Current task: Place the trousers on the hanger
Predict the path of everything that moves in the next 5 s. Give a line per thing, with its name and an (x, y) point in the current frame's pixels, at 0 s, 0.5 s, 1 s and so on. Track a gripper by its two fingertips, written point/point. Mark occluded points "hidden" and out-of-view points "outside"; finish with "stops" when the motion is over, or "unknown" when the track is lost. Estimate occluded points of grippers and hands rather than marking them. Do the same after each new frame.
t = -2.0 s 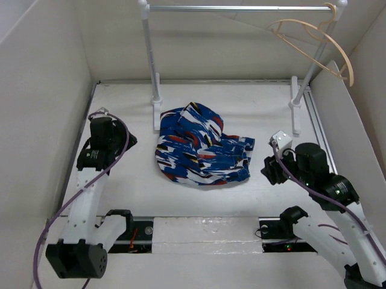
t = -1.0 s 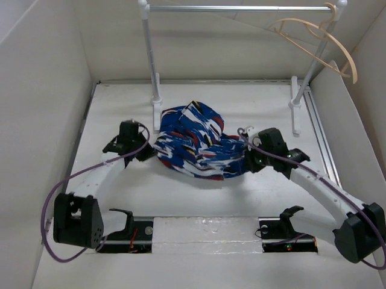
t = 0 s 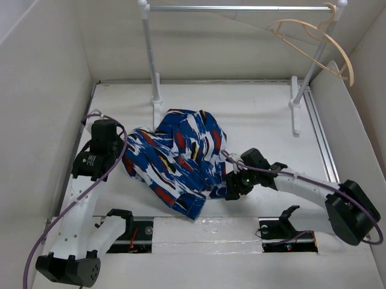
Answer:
blue patterned trousers: (179, 160) (179, 158) (183, 136) (197, 144) (200, 146) (199, 146) (203, 142) (213, 148) (223, 157) (229, 155) (226, 156)
robot's left gripper: (121, 145)/(122, 144) (122, 137)/(123, 136) (108, 112)/(110, 111) (142, 143)/(144, 142) (154, 155)/(155, 154) (153, 149)/(154, 148) (157, 151)/(158, 150) (144, 158)/(161, 149) (138, 183)/(150, 168) (149, 154)/(150, 153) (160, 138)/(162, 137)
robot's right gripper: (225, 198)/(233, 193) (222, 183)/(222, 183) (269, 130)/(269, 130) (281, 121)/(286, 121) (233, 173)/(241, 166) (225, 184)/(234, 174) (258, 163)/(258, 163) (301, 160)/(307, 162) (266, 149)/(274, 146) (245, 177)/(251, 173) (242, 170)/(247, 168)

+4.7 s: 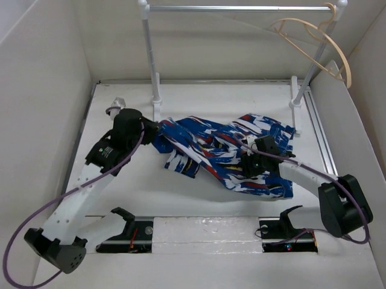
blue patterned trousers: (230, 153) (224, 157) (218, 157) (217, 157) (217, 157) (217, 157) (216, 157) (214, 157) (206, 160) stops
robot's left gripper: (158, 126)/(159, 125) (158, 162)/(159, 161) (149, 147)/(167, 137) (119, 165)/(128, 150) (136, 157)/(137, 156) (109, 140)/(113, 135) (129, 159)/(141, 151) (124, 151)/(125, 150) (95, 182)/(106, 160) (125, 154)/(127, 152) (160, 141)/(172, 135)
robot's right gripper: (243, 174)/(249, 171) (243, 170)/(248, 169) (246, 167)/(253, 165) (241, 168)/(248, 164) (239, 169)/(246, 164) (239, 174)/(246, 169) (236, 174)/(242, 169) (236, 177)/(243, 173) (236, 175)/(243, 171) (245, 169)/(245, 169) (240, 171)/(245, 167)

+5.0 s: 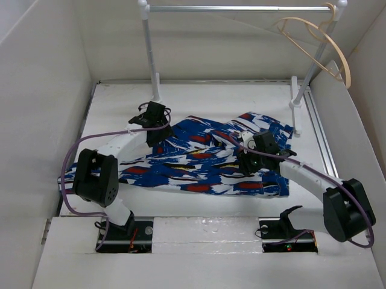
blue patterned trousers: (203, 161) (203, 161) (202, 160) (193, 153) (187, 155) (186, 156) (186, 156) (192, 156) (218, 158) stops
robot's left gripper: (158, 142)/(170, 136) (146, 150)/(156, 147) (154, 146)/(156, 146) (131, 90)/(133, 90) (103, 136)/(105, 135) (101, 127)/(110, 118) (163, 129)/(173, 126) (158, 130)/(168, 128) (142, 136)/(158, 129) (127, 153)/(138, 137) (135, 159)/(137, 140)
robot's right gripper: (239, 171)/(245, 166) (238, 170)/(245, 166) (238, 177)/(245, 175) (236, 174)/(243, 172) (239, 176)/(246, 173) (266, 151)/(266, 151) (276, 149)/(291, 152) (276, 150)/(276, 150) (315, 142)/(327, 149) (273, 155)/(279, 155) (239, 176)/(246, 171)

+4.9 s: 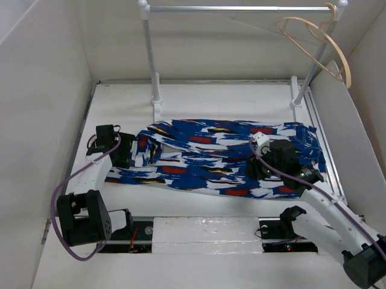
blue patterned trousers: (221, 158) (221, 158) (221, 158) (221, 158) (219, 155) (212, 156) (212, 157) (212, 157) (212, 157) (212, 157) (208, 157)
robot's left gripper: (132, 160)/(136, 140) (137, 161)/(135, 141) (141, 160)/(137, 139) (140, 148)/(138, 138) (125, 100)/(126, 98) (112, 141)/(116, 131) (99, 142)/(106, 120) (119, 143)/(119, 139) (108, 143)/(111, 136) (109, 143)/(111, 140) (89, 124)/(101, 108)
robot's right gripper: (244, 171)/(251, 166) (233, 182)/(240, 176) (233, 183)/(239, 177) (234, 183)/(241, 177) (236, 179)/(243, 174) (242, 173)/(250, 168) (248, 168)/(254, 164) (246, 168)/(253, 164) (245, 169)/(252, 165) (248, 166)/(261, 160) (282, 143)/(298, 146)

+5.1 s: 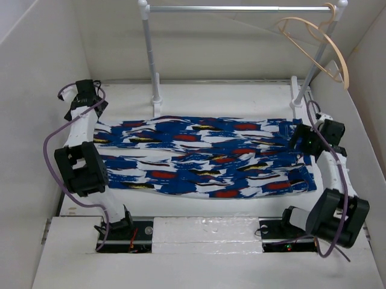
robot's left gripper: (87, 127)/(100, 109) (105, 136)/(120, 120) (114, 148)/(129, 134) (112, 160)/(115, 157) (120, 164)/(122, 161) (100, 158)/(108, 144) (93, 187)/(96, 174) (95, 174)/(95, 172) (86, 158)/(86, 157) (93, 154)/(93, 152) (103, 143)/(104, 141)
robot's right gripper: (289, 142)/(306, 148) (297, 152)/(303, 155) (310, 139)/(321, 147) (227, 165)/(227, 165) (214, 183)/(214, 183) (217, 176)/(220, 173) (223, 181)/(226, 177) (228, 180)/(231, 177) (249, 172)/(260, 168) (277, 173)/(288, 177) (301, 182)/(310, 191)

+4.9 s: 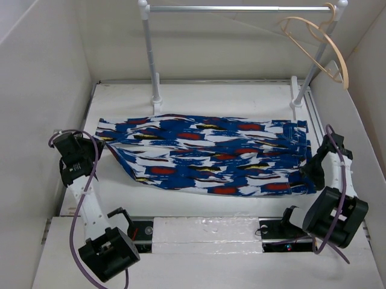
blue patterned trousers: (209, 154) (209, 154) (206, 140) (206, 132) (206, 128) (206, 127) (206, 127) (206, 127) (208, 129) stops
robot's left gripper: (102, 142)/(103, 141) (102, 144)/(103, 143) (94, 141)/(94, 139) (98, 118)/(98, 117) (94, 104)/(103, 94) (102, 133)/(107, 126) (113, 136)/(116, 132) (112, 133)/(113, 132) (109, 141)/(110, 139) (105, 143)/(107, 138) (138, 137)/(140, 135)
robot's right gripper: (303, 180)/(313, 189) (300, 192)/(300, 192) (316, 144)/(316, 144) (304, 119)/(304, 119) (291, 100)/(303, 105) (282, 117)/(282, 117) (262, 130)/(266, 131) (262, 129)/(267, 130) (270, 129)/(276, 130) (285, 134)/(295, 143) (294, 141)/(294, 141)

